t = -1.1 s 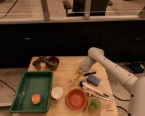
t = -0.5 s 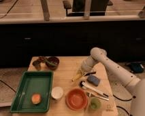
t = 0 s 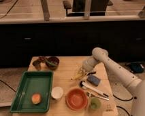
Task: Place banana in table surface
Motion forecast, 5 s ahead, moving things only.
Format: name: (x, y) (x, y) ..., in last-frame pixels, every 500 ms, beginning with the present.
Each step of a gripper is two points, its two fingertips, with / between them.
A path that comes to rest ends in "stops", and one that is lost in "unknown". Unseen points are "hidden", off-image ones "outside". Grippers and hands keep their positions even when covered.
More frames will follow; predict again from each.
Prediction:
robot gripper: (77, 73)/(82, 79) (75, 68)/(87, 81) stops

